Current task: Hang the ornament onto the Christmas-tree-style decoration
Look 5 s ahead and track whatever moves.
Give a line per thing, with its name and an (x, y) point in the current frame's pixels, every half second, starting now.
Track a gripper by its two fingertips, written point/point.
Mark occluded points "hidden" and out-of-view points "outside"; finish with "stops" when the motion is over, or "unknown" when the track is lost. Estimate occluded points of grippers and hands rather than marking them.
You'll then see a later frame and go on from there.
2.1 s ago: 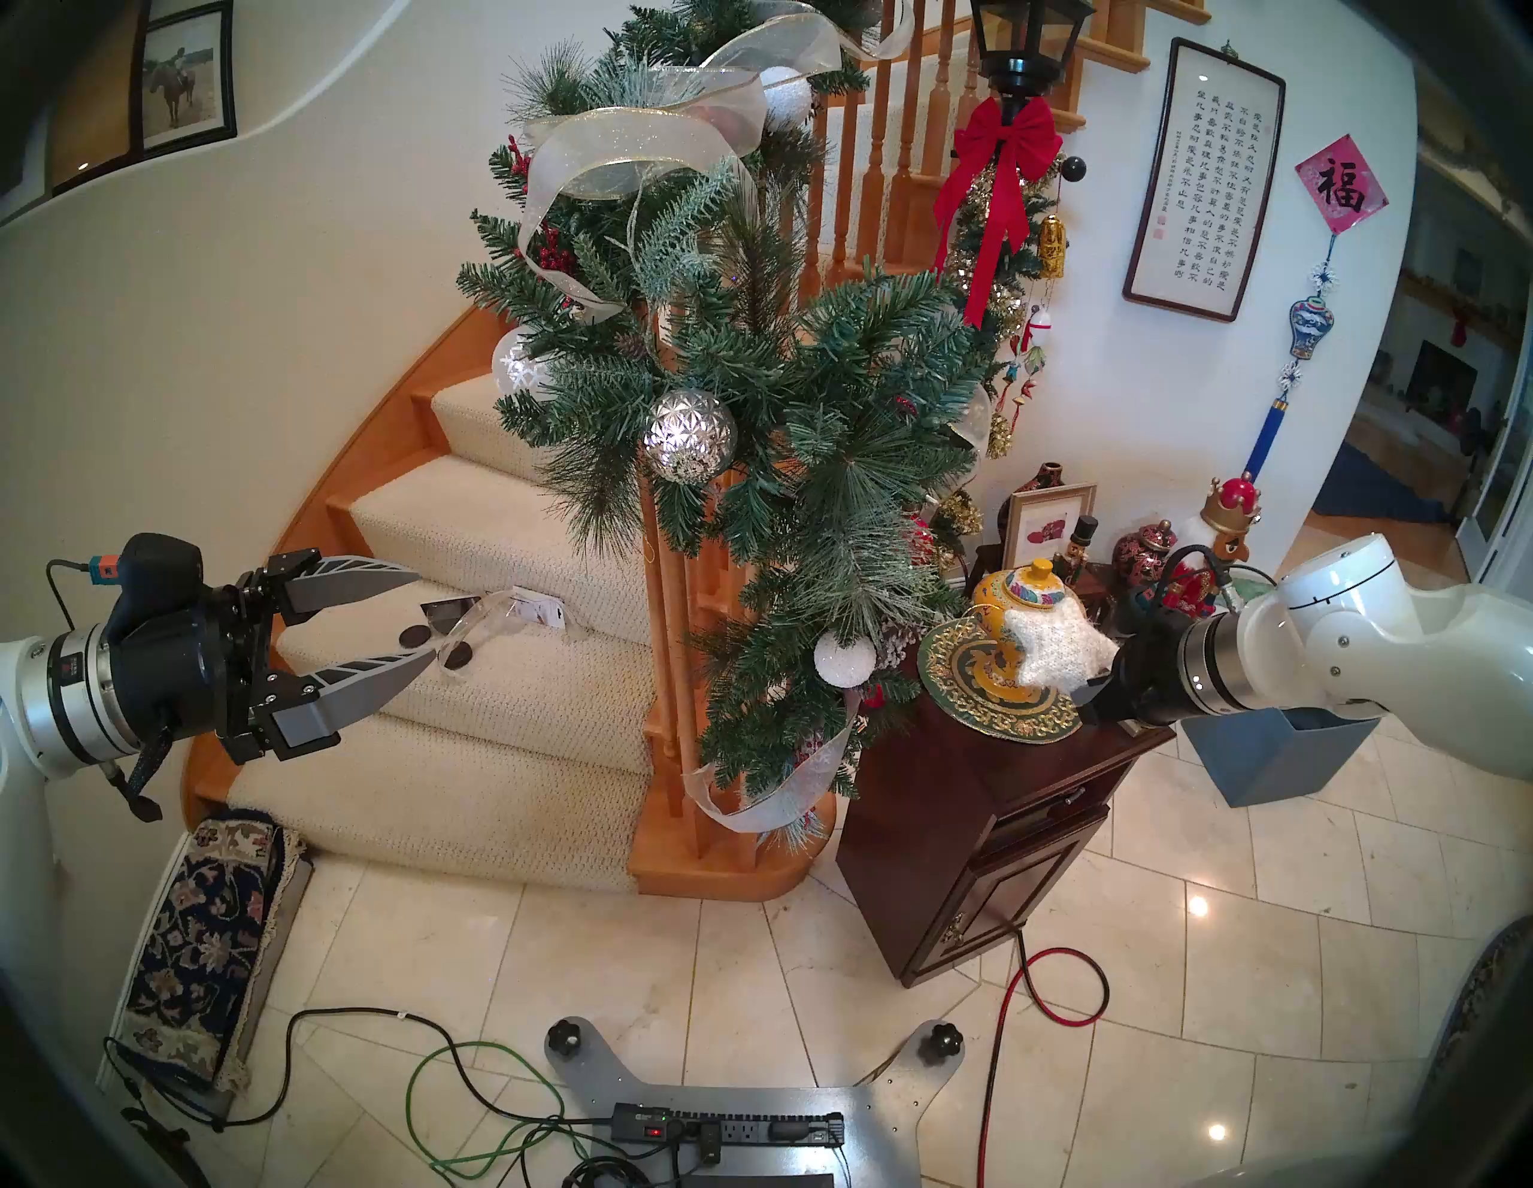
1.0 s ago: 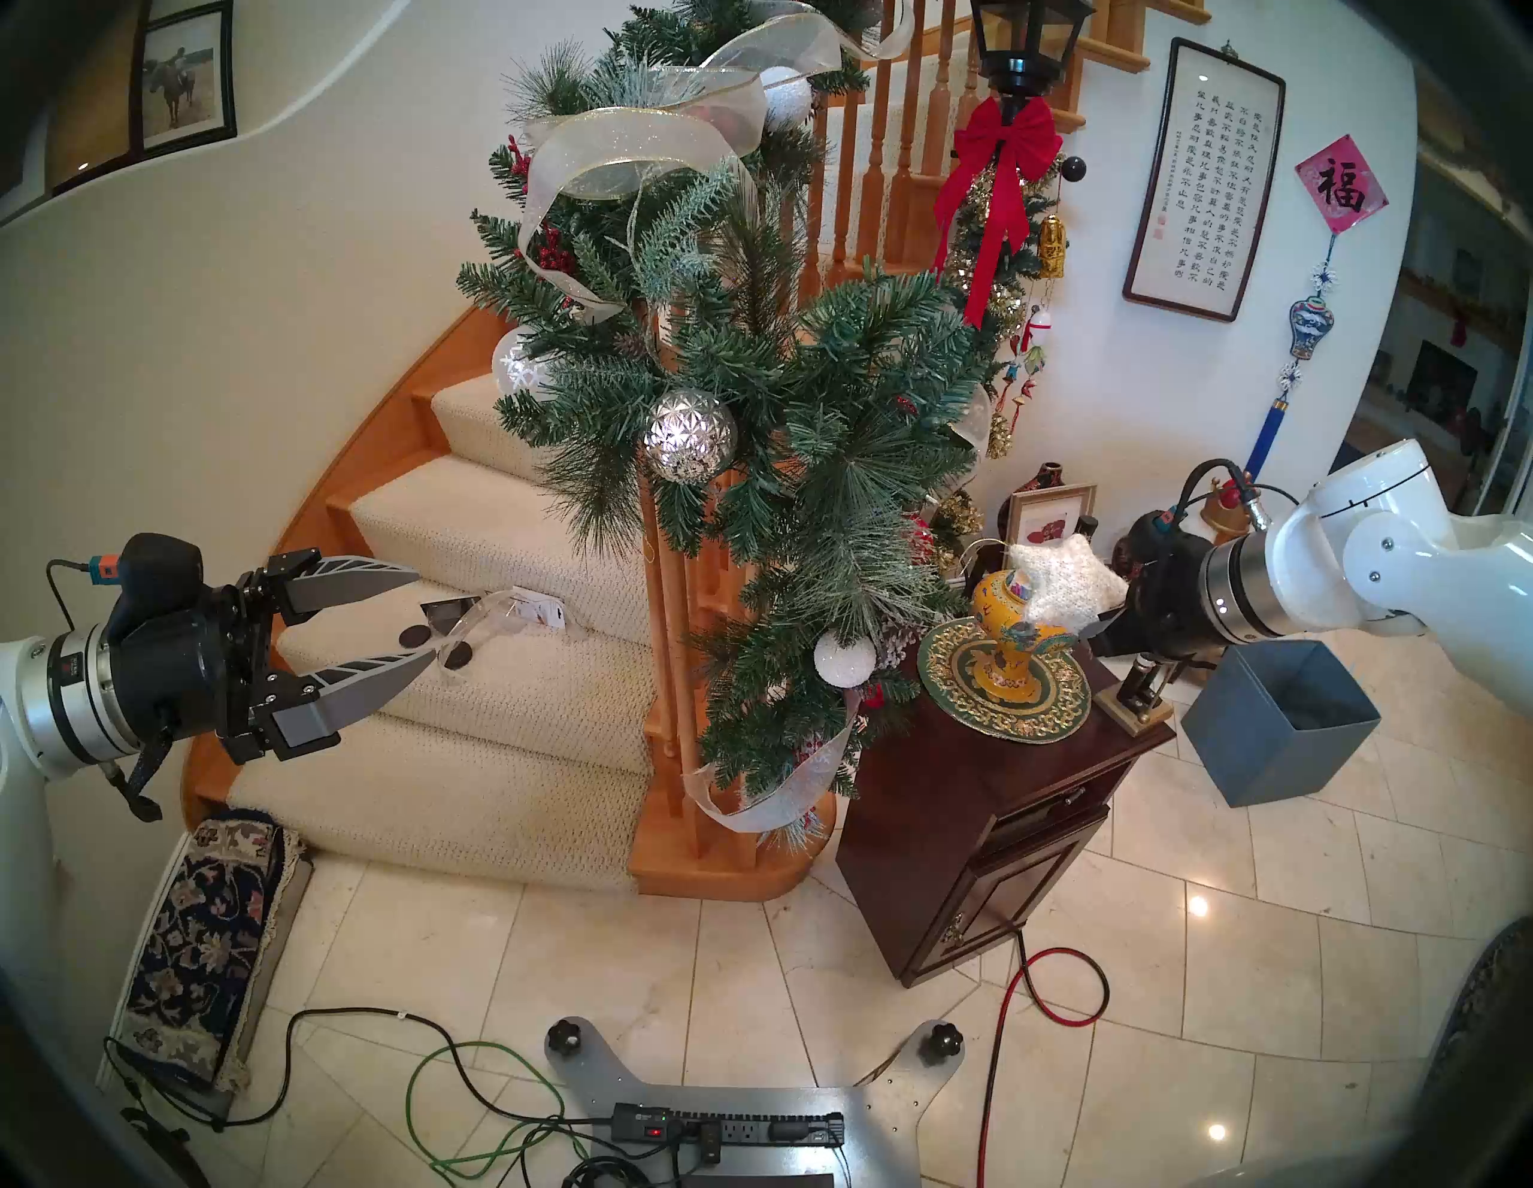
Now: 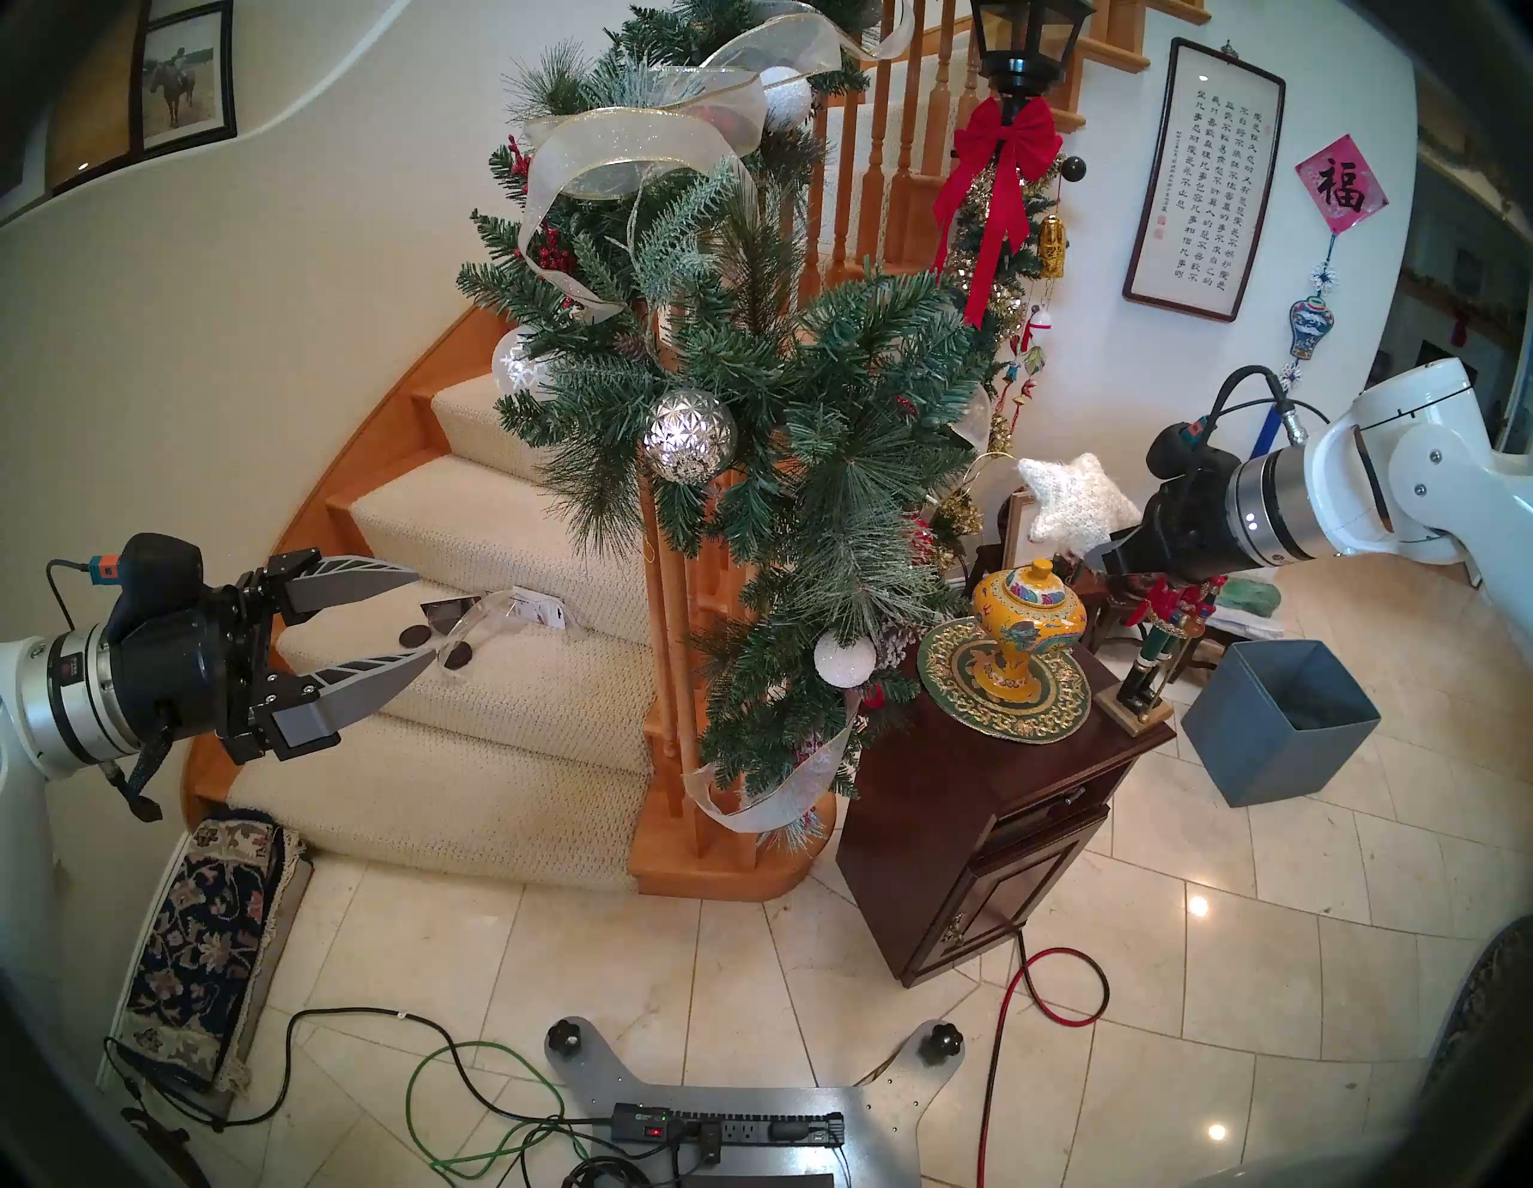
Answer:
white star ornament: (1076, 503) (1089, 464) (1096, 419) (1103, 364) (1112, 308) (1112, 281) (1101, 278) (1083, 283) (1065, 282) (1052, 274) (1047, 254)
robot's right gripper: (1123, 550)/(1121, 550) (1138, 513)/(1137, 514) (1149, 466)/(1147, 467) (1160, 420)/(1158, 421) (1177, 357)/(1176, 357) (1179, 341)/(1177, 342) (1169, 351)/(1167, 352) (1155, 339)/(1153, 339) (1133, 362)/(1130, 363) (1122, 347)/(1120, 348) (1108, 339)/(1106, 339)

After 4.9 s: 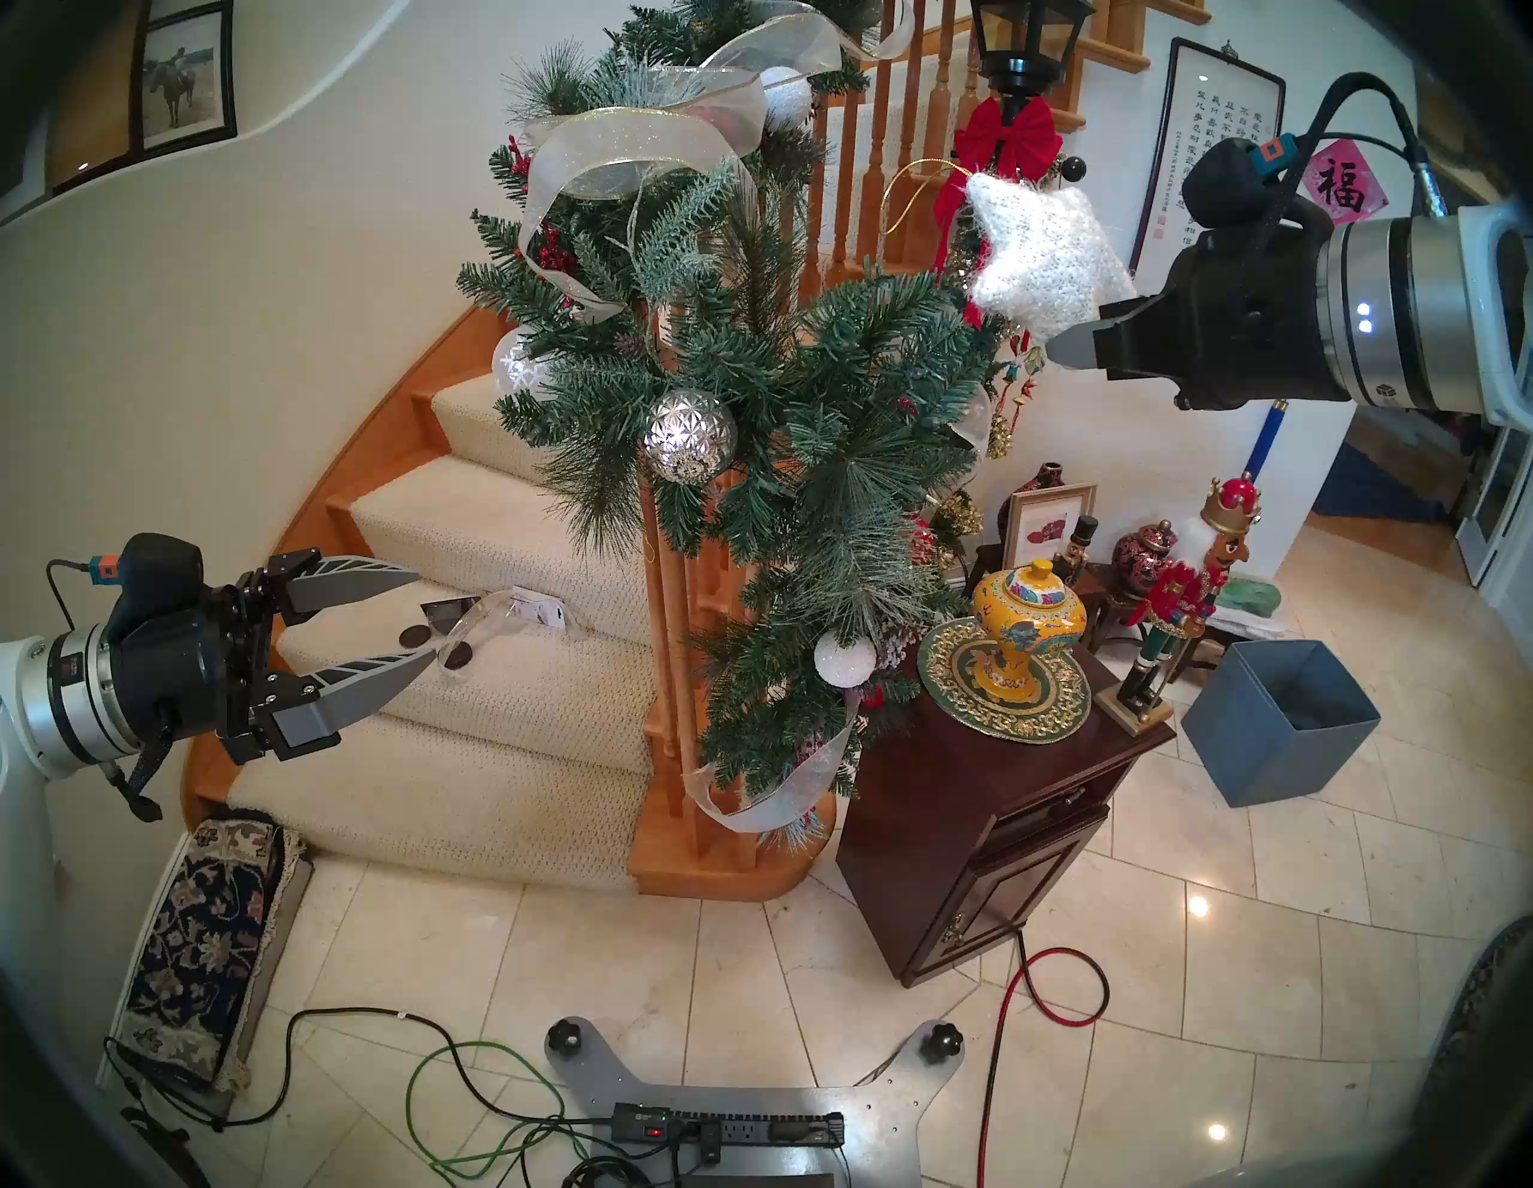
white star ornament: (1047, 256) (1047, 244) (1018, 275) (1025, 278) (1043, 272) (1040, 261) (1023, 278) (1002, 302) (991, 315) (996, 333) (1011, 345)
robot's right gripper: (1110, 342)/(1107, 343) (1104, 333)/(1102, 333) (1071, 365)/(1069, 365) (1078, 370)/(1076, 370) (1096, 369)/(1094, 370) (1097, 361)/(1095, 361) (1072, 373)/(1070, 373) (1047, 394)/(1045, 394) (1040, 400)/(1038, 400) (1039, 424)/(1038, 424) (1055, 432)/(1053, 432)

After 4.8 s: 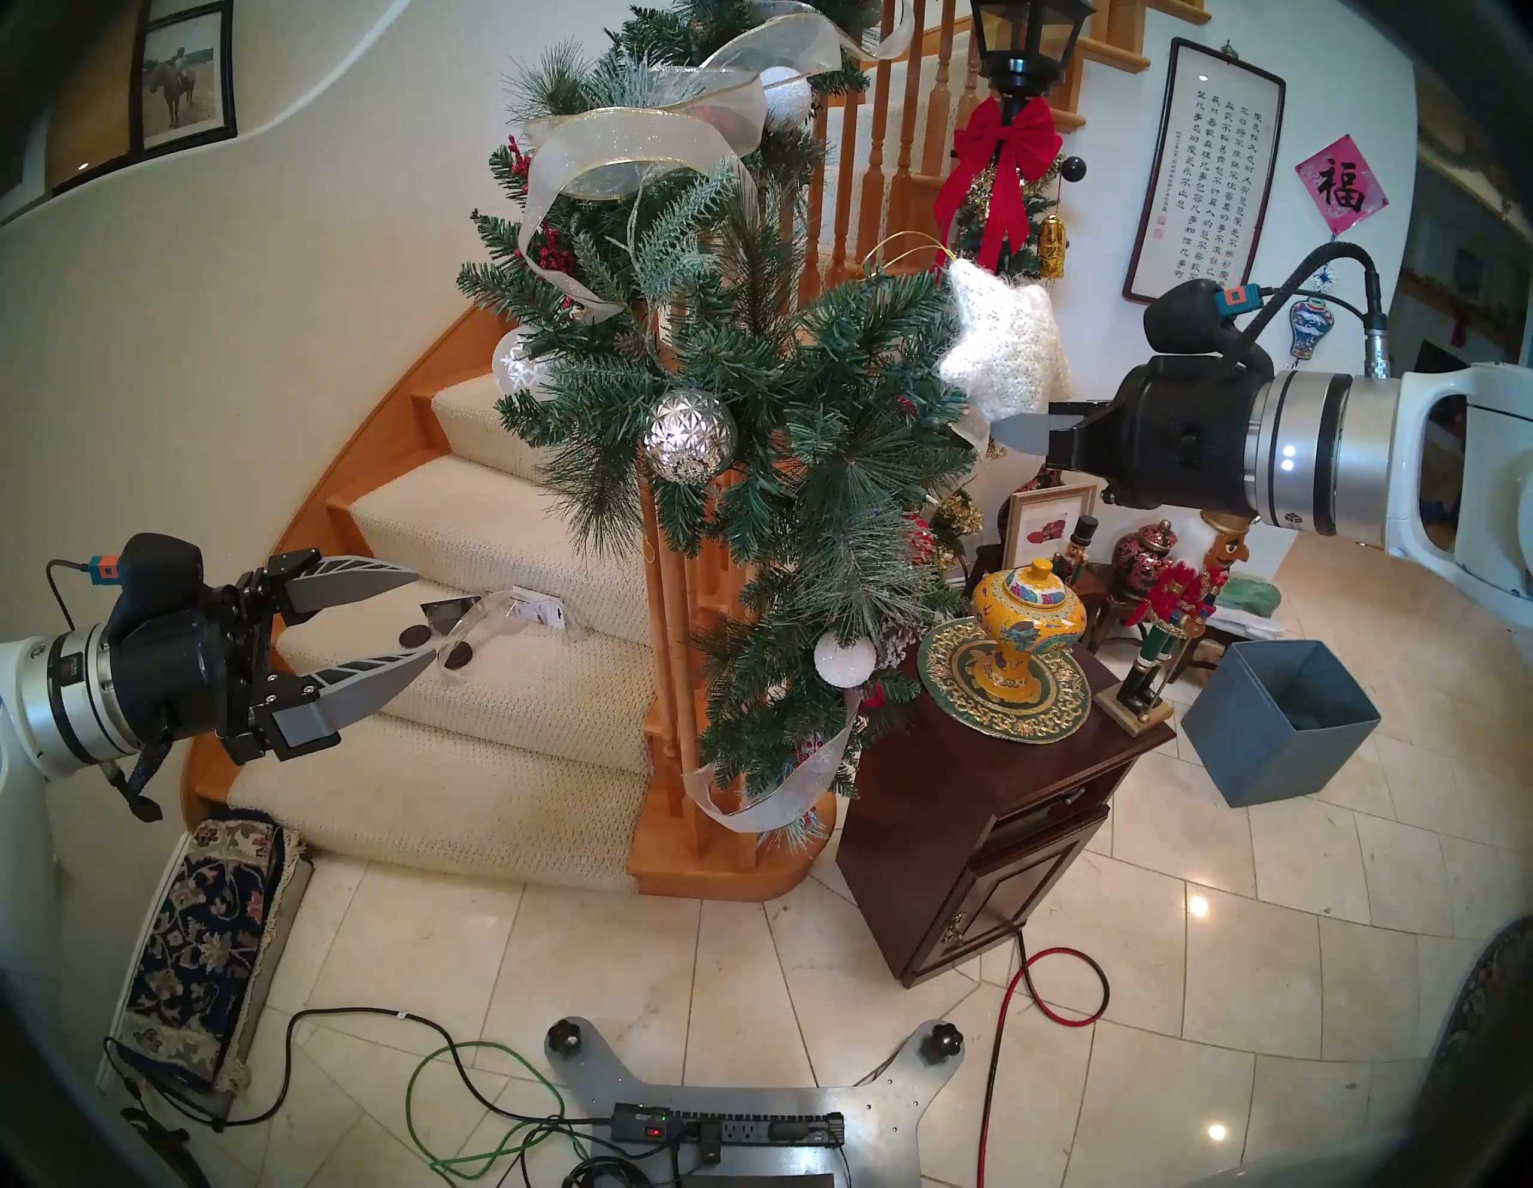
white star ornament: (1006, 345) (1018, 345) (1011, 350) (1004, 360) (993, 384) (987, 397) (981, 411) (976, 416) (973, 409) (971, 401) (977, 380)
robot's right gripper: (1049, 433)/(1047, 433) (1063, 434)/(1061, 434) (1067, 432)/(1065, 432) (1051, 450)/(1049, 450) (1047, 470)/(1046, 470) (1044, 473)/(1043, 474) (1030, 497)/(1028, 497) (1034, 508)/(1032, 509) (1034, 501)/(1032, 502) (1025, 484)/(1023, 485) (1028, 459)/(1026, 460)

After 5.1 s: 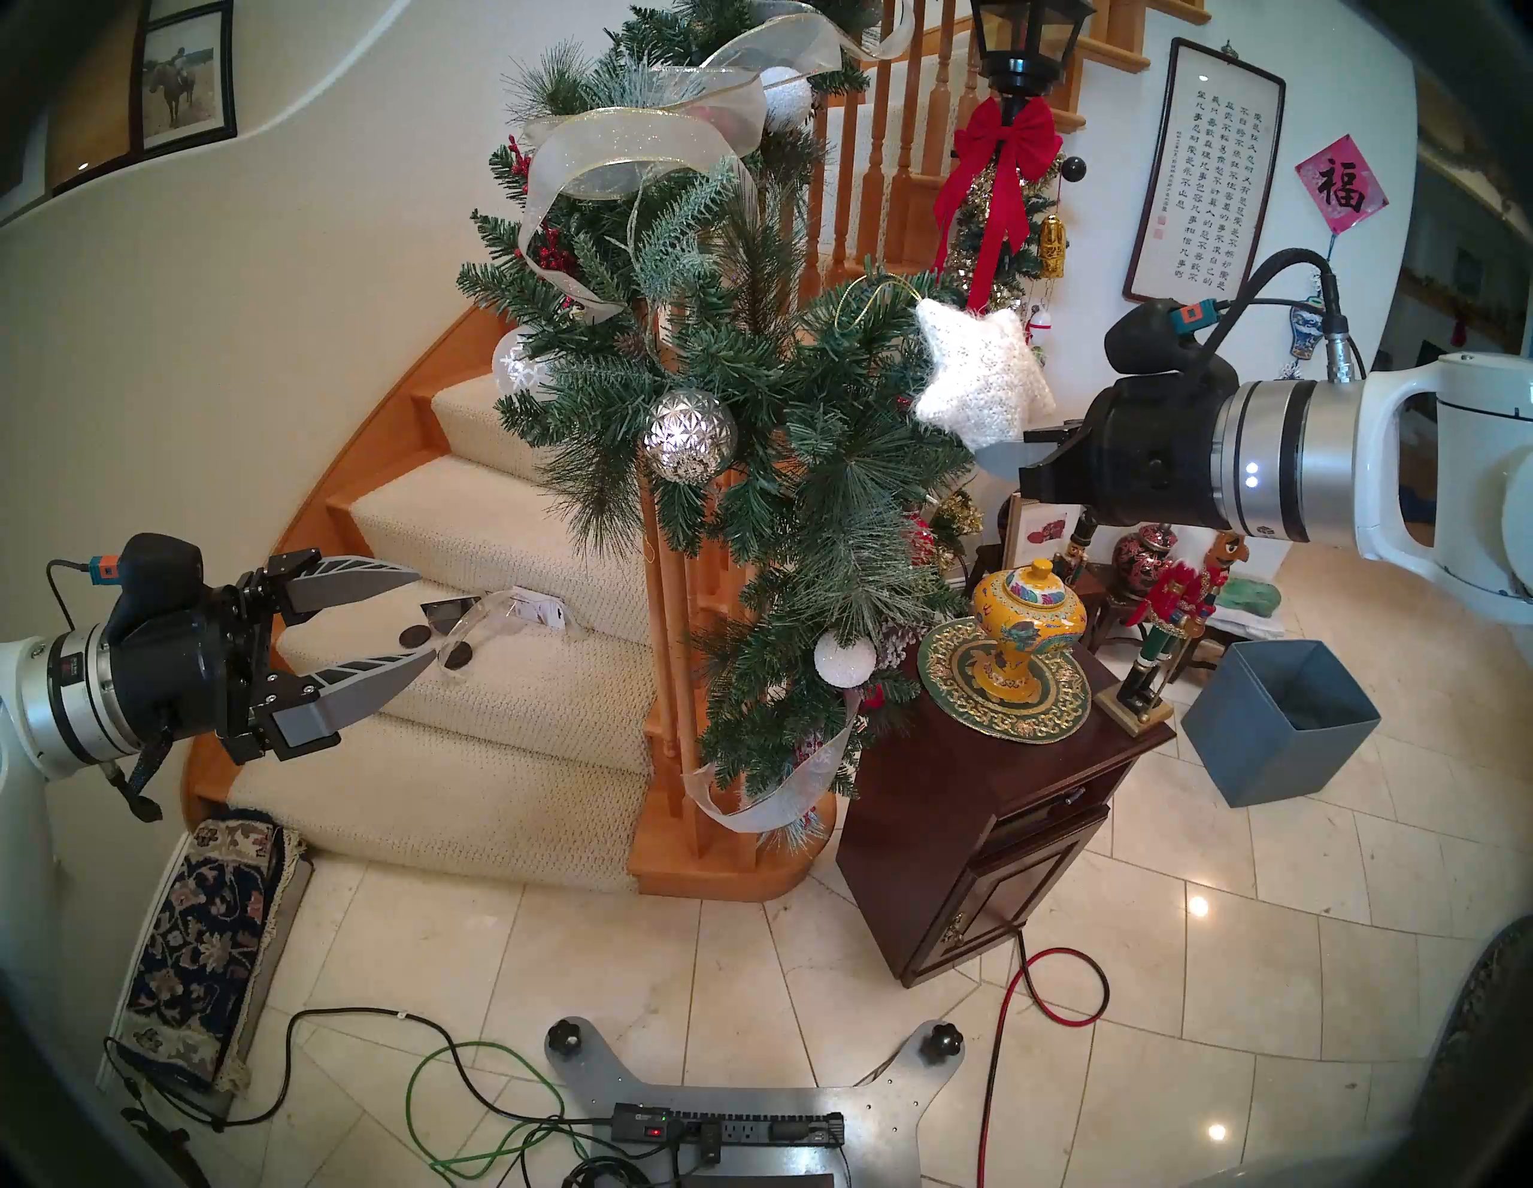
white star ornament: (980, 376) (992, 374) (987, 388) (971, 421) (956, 454) (945, 483) (941, 505) (937, 527) stops
robot's right gripper: (1030, 456)/(1028, 457) (1037, 452)/(1036, 452) (1032, 468)/(1030, 468) (1017, 503)/(1015, 503) (1001, 537)/(1000, 538) (996, 545)/(994, 545) (1024, 529)/(957, 554) (1031, 527)/(963, 550) (1057, 554)/(990, 572) (1103, 585)/(1037, 598) (1145, 630)/(1082, 636)

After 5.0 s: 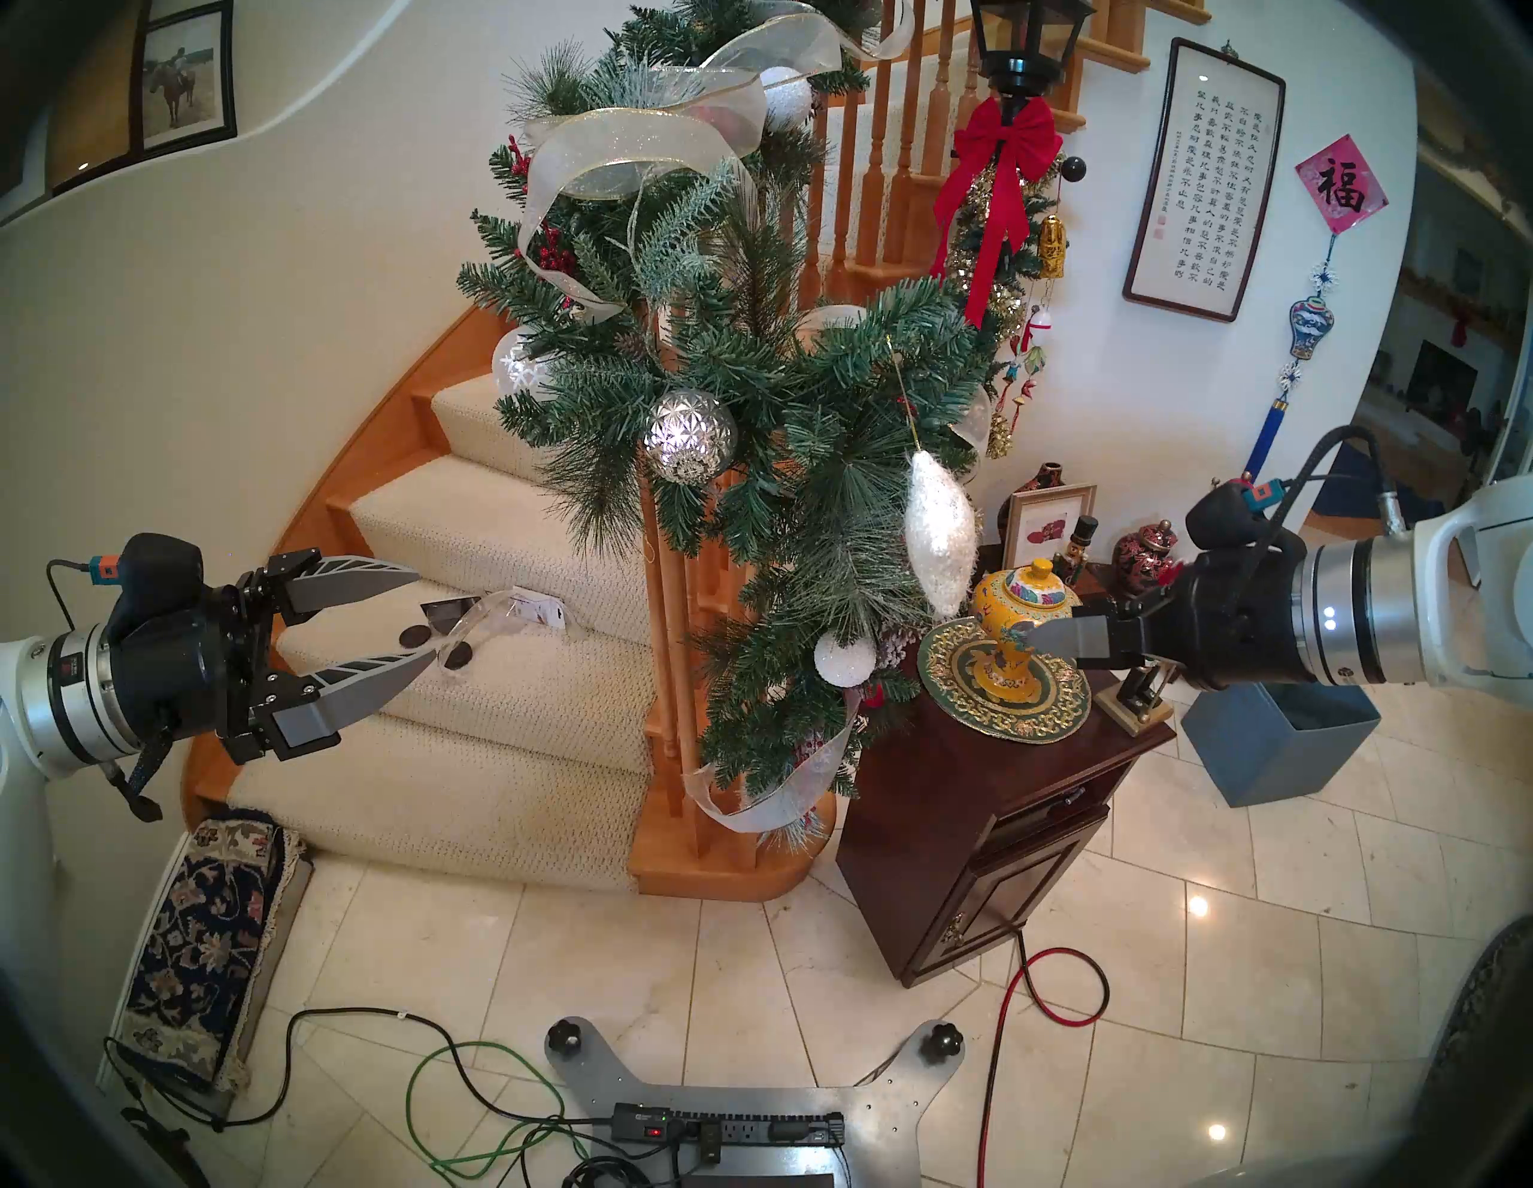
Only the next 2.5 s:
robot's right gripper: (1145, 630)/(1082, 636) (1153, 680)/(1096, 688) (1136, 693)/(1085, 715) (1147, 660)/(1101, 694) (1157, 649)/(1110, 686) (1157, 652)/(1109, 691)

